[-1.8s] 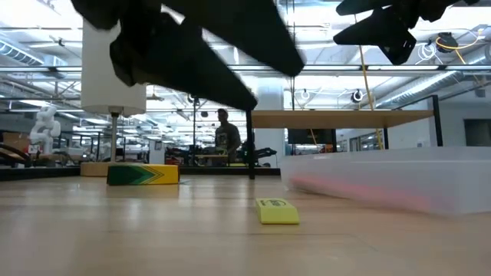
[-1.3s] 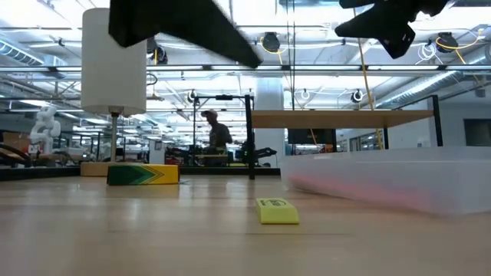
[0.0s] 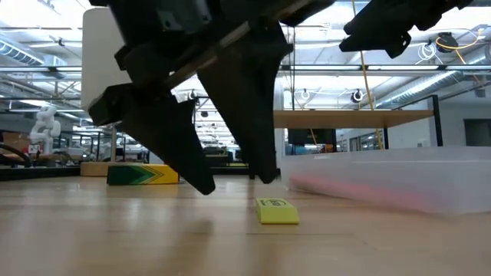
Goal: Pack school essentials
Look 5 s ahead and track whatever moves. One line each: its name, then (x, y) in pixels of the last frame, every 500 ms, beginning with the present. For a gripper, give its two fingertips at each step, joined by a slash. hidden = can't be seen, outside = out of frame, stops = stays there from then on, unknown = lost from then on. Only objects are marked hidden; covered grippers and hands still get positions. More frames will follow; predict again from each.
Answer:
yellow eraser: (277, 211) (278, 211) (278, 212) (274, 211) (271, 211) (269, 211) (268, 211) (264, 211) (255, 214) (249, 216) (249, 216)
robot's left gripper: (215, 186)/(269, 175) (243, 201)/(304, 187) (243, 210)/(279, 210) (232, 198)/(248, 201) (225, 169)/(263, 162) (243, 195)/(303, 188) (250, 209)/(283, 215) (259, 201)/(273, 205) (252, 189)/(262, 193) (232, 165)/(261, 161) (235, 174)/(283, 162)
robot's right gripper: (345, 30)/(341, 45) (345, 29)/(341, 44) (346, 33)/(342, 48) (346, 33)/(342, 48) (346, 34)/(342, 48) (346, 33)/(342, 48) (347, 35)/(343, 49) (347, 35)/(343, 49) (348, 39)/(344, 52) stops

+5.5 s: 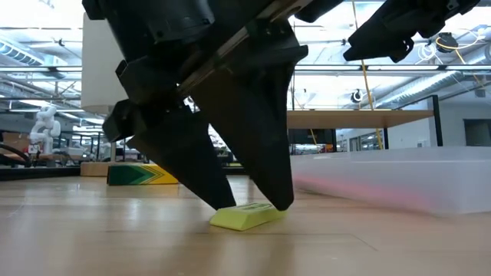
yellow eraser: (249, 216) (249, 209) (249, 201) (251, 192) (263, 149) (273, 67) (277, 10) hidden hidden hidden hidden
robot's left gripper: (231, 210)/(282, 206) (237, 234)/(265, 240) (250, 223)/(267, 228) (255, 186)/(269, 188) (266, 159)/(279, 158) (280, 68)/(288, 61) (283, 12)/outside outside outside outside outside
robot's right gripper: (349, 41)/(345, 53) (349, 40)/(345, 53) (349, 40)/(345, 53) (346, 39)/(343, 52) (346, 41)/(343, 53) (355, 55)/(350, 67) (381, 11)/(353, 16) outside outside outside outside

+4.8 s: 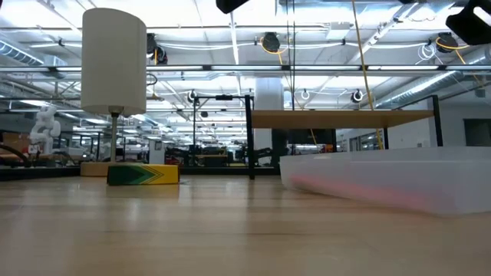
yellow eraser: hidden hidden hidden (399, 41) (390, 108) (384, 140) hidden hidden hidden hidden hidden
robot's left gripper: outside outside (228, 42)/(232, 37) (227, 80)/(229, 78) (236, 87)/(240, 86) (237, 87)/(241, 85) (240, 85)/(245, 82) (240, 86)/(245, 82) (240, 85)/(245, 82) (224, 92)/(227, 90) (163, 125)/(167, 126)
robot's right gripper: outside outside outside (393, 12)/(391, 13) (384, 97)/(383, 97) (376, 137)/(375, 137) (378, 144)/(374, 142) (380, 150)/(372, 145) (404, 164)/(388, 159) (397, 134)/(382, 135) (338, 91)/(328, 93)

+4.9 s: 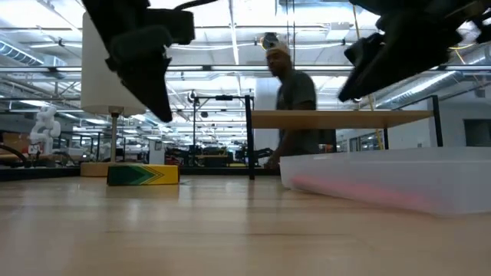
green and yellow crayon box: (143, 175) (143, 175) (143, 175) (143, 175) (143, 175) (143, 175) (144, 175) (148, 175) (153, 175) (159, 175) (163, 175)
robot's left gripper: (169, 119)/(173, 121) (134, 128)/(140, 128) (123, 141)/(129, 146) (117, 150)/(127, 156) (109, 153)/(118, 164) (110, 153)/(118, 164) (112, 171)/(119, 177) (115, 175)/(117, 182) (126, 173)/(119, 171) (121, 173)/(123, 174) (115, 181)/(114, 180)
robot's right gripper: (352, 96)/(341, 99) (309, 85)/(303, 86) (298, 80)/(291, 84) (282, 75)/(274, 80) (278, 82)/(270, 86) (282, 87)/(273, 90) stops

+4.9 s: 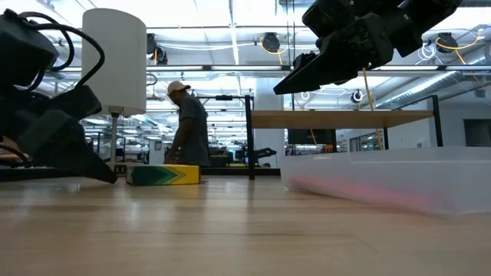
robot's left gripper: (117, 179)/(116, 178) (113, 184)/(113, 181) (115, 186)/(118, 192) (118, 186)/(123, 189) (119, 185)/(124, 189) (124, 181)/(129, 186) (124, 180)/(130, 185) (130, 158)/(131, 148) (143, 133)/(148, 129) (142, 137)/(145, 133) (142, 148)/(148, 147)
robot's right gripper: (285, 84)/(274, 89) (287, 83)/(274, 88) (289, 86)/(276, 91) (287, 86)/(275, 91) (288, 87)/(276, 91) (261, 70)/(254, 74) (191, 99)/(196, 101) (212, 135)/(213, 123) (212, 132)/(209, 121) (199, 131)/(204, 128) (204, 148)/(210, 143)

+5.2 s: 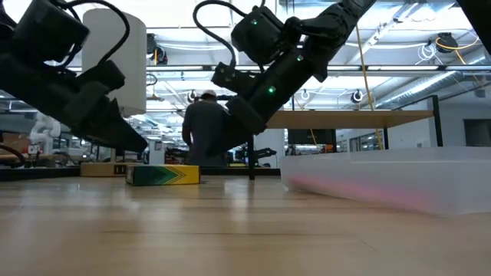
robot's left gripper: (144, 149)/(147, 146) (145, 151)/(152, 149) (145, 153)/(152, 150) (127, 157)/(128, 154) (111, 178)/(110, 183) (121, 173)/(118, 171) (131, 157)/(135, 152) (122, 164)/(128, 158) (116, 184)/(124, 190) (116, 187)/(126, 195) (120, 185)/(129, 194)
robot's right gripper: (209, 154)/(215, 148) (204, 149)/(210, 144) (206, 153)/(213, 150) (204, 153)/(210, 149) (210, 160)/(212, 156) (209, 158)/(213, 154) (214, 163)/(216, 159) (216, 165)/(216, 159) (213, 159)/(213, 156) (213, 158)/(212, 155) (209, 153)/(209, 151)

